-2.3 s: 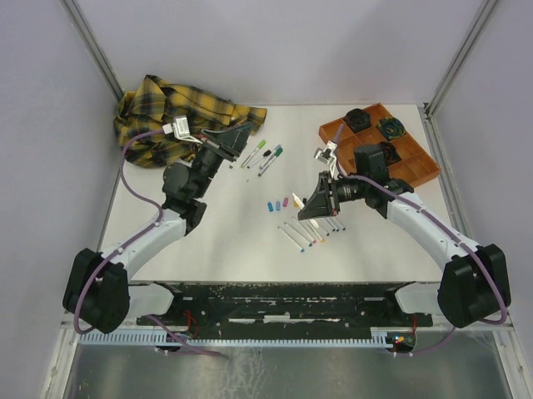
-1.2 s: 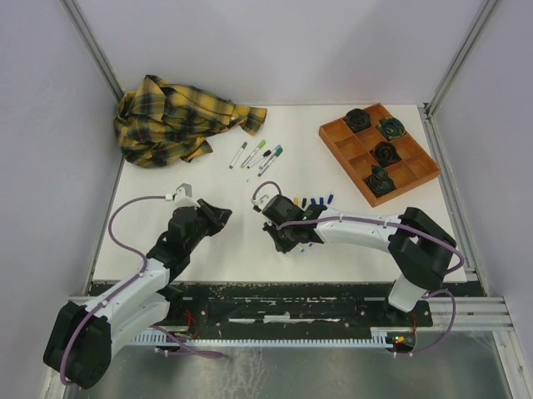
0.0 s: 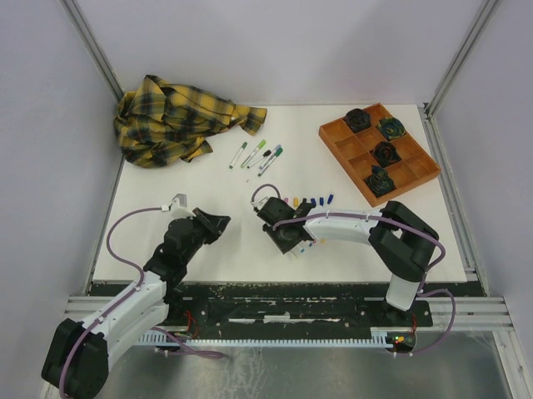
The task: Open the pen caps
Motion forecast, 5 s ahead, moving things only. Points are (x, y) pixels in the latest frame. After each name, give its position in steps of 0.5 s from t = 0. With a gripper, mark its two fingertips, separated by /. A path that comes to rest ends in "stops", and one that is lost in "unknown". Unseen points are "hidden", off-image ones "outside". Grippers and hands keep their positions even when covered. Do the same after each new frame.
white pen with lavender tip: (270, 156) (270, 156) (270, 156) (270, 156) (270, 156) (270, 156) (270, 156) (270, 156) (270, 156) (270, 156) (217, 150)
robot's left gripper: (226, 218)/(227, 217) (229, 219)/(231, 218) (245, 211)/(246, 210) (259, 206)/(261, 205) (259, 207)/(262, 207) (258, 207)/(263, 207) (256, 187)/(269, 188) (253, 164)/(269, 167) (260, 166)/(269, 168) (261, 169)/(266, 171) (264, 171)/(265, 172)
robot's right gripper: (283, 248)/(288, 244) (281, 242)/(287, 236) (302, 215)/(308, 207) (314, 208)/(320, 199) stops

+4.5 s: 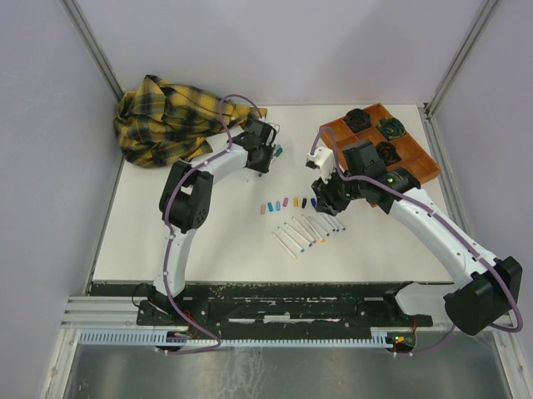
white pen with green tip: (269, 164) (268, 164) (268, 165) (265, 171) (270, 178) (280, 186) (291, 193) (298, 199) (297, 203) (298, 207) (298, 207)
dark green pen cap: (279, 151) (276, 150) (274, 151) (272, 155) (273, 159) (281, 165) (290, 172) (295, 177) (292, 181) (291, 184) (290, 185)
white pen with lavender tip: (270, 156) (212, 149) stops
robot's left gripper: (261, 169)/(266, 171) (264, 171)/(265, 172) (265, 174)/(265, 174) (262, 175)/(262, 175) (269, 193)/(269, 193) (288, 209)/(288, 209) (297, 213)/(297, 213) (301, 212)/(301, 212) (297, 211)/(305, 217) (281, 190)/(293, 197) (296, 189)/(300, 194)
robot's right gripper: (316, 208)/(322, 199) (316, 208)/(322, 199) (316, 208)/(322, 199) (313, 211)/(318, 203) (308, 210)/(313, 203) (299, 208)/(302, 202) (297, 198)/(298, 191) (292, 204)/(293, 201) (292, 205)/(292, 205) (292, 208)/(292, 208) (293, 211)/(293, 211)

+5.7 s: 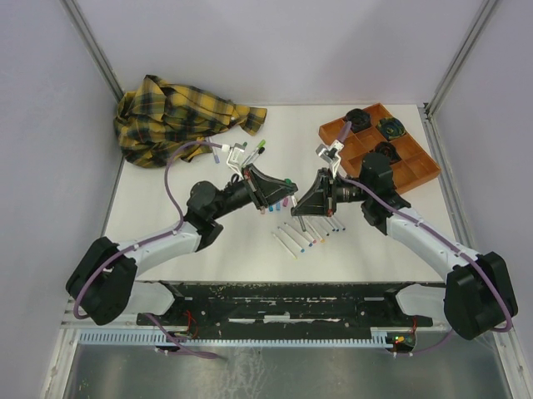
white pen with green tip: (297, 208) (289, 213) (281, 230) (274, 251) stops
dark green pen cap: (289, 185) (263, 155) (241, 155) hidden hidden (241, 214) (248, 211) (255, 204) (258, 202) stops
robot's left gripper: (296, 185)/(296, 185) (261, 119)/(261, 119) (243, 164)/(243, 164) (228, 209)/(228, 209) (232, 213)/(232, 213) (240, 211)/(240, 211) (248, 210)/(249, 209) (249, 210)/(254, 206) (245, 206)/(250, 202) (227, 186)/(236, 183) (206, 157)/(221, 153)
robot's right gripper: (291, 211)/(291, 211) (284, 220)/(284, 220) (277, 234)/(277, 234) (272, 254)/(272, 254) (280, 253)/(281, 252) (279, 252)/(282, 251) (276, 254)/(281, 251) (276, 255)/(282, 252) (275, 254)/(281, 251) (274, 238)/(279, 234) (290, 237)/(292, 230)

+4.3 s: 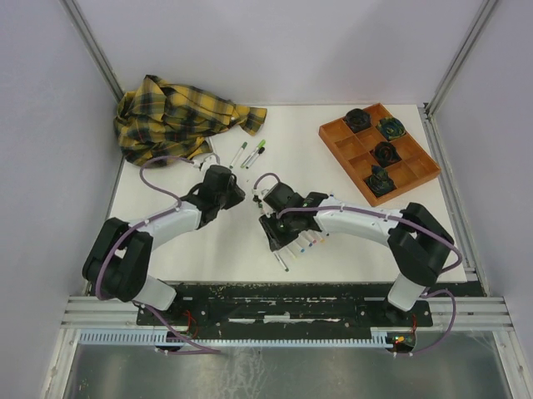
white pen with lavender tip: (213, 150) hidden hidden hidden (213, 160) (228, 171) (248, 188) (271, 216) (285, 232) (291, 236) (296, 238)
lavender pen cap: (217, 159) hidden (217, 159) (216, 159) (215, 167) (227, 184) (245, 204) (271, 230) (284, 245) stops
robot's left gripper: (237, 196)/(242, 193) (212, 164)/(227, 160) (208, 161)/(219, 158) (214, 156)/(220, 155) (215, 158)/(216, 158) (211, 175)/(212, 175) (247, 198)/(248, 197) (285, 229)/(286, 229) (293, 242)/(293, 242) (294, 241)/(294, 242) (285, 224)/(290, 229)
robot's right gripper: (272, 248)/(278, 244) (284, 232)/(287, 226) (292, 237)/(294, 230) (292, 238)/(294, 230) (292, 237)/(294, 230) (292, 237)/(293, 230) (297, 242)/(292, 228) (306, 234)/(297, 220) (303, 232)/(294, 221) (302, 231)/(300, 229) (302, 233)/(302, 233)

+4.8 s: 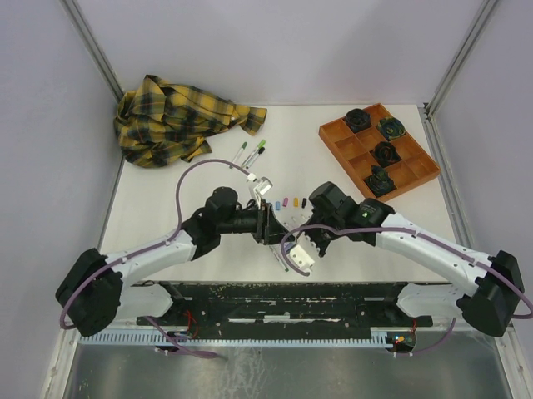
white pen with lavender tip: (294, 238) (300, 238) (300, 232) (291, 217) (290, 217) (288, 216) (287, 216) (279, 212) (280, 221) (282, 218) (278, 223)
lavender pen cap: (288, 246) (288, 243) (285, 232) (276, 207) (275, 205) (275, 205) (274, 204) (253, 180) (228, 158) hidden hidden
robot's left gripper: (290, 234)/(294, 238) (270, 214)/(278, 223) (261, 204)/(268, 213) (255, 198)/(261, 202) (266, 197)/(272, 198) (273, 191)/(275, 192) (275, 194)/(275, 194) (232, 146)/(232, 146) (229, 165)/(229, 165) (239, 202)/(239, 202) (245, 198)/(248, 197)
robot's right gripper: (301, 230)/(301, 230) (304, 232)/(304, 232) (304, 235)/(304, 235) (292, 223)/(292, 223) (284, 220)/(284, 220) (284, 221)/(284, 221) (283, 221)/(283, 221) (277, 223)/(277, 223) stops

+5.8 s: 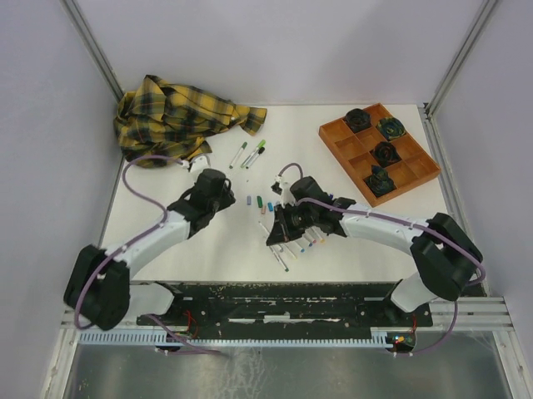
white pen with lavender tip: (270, 235) (255, 231) (251, 233) (235, 236) (233, 236) (233, 236) (239, 232) (243, 228) stops
robot's left gripper: (224, 196)/(231, 193) (202, 209)/(210, 205) (199, 217)/(206, 213) (201, 220)/(208, 217) (218, 239)/(218, 239) (226, 239)/(226, 239) (239, 236)/(239, 236) (233, 225)/(233, 225) (238, 215)/(238, 215) (228, 181)/(239, 180) (223, 156)/(238, 157)
robot's right gripper: (270, 242)/(270, 242) (255, 235)/(257, 235) (253, 232)/(259, 231) (250, 234)/(256, 234) (255, 205)/(258, 202) (292, 189)/(295, 183) (297, 188)/(300, 183) (298, 186)/(301, 181) (300, 184)/(302, 179) (302, 183)/(304, 178) (304, 183)/(306, 177)

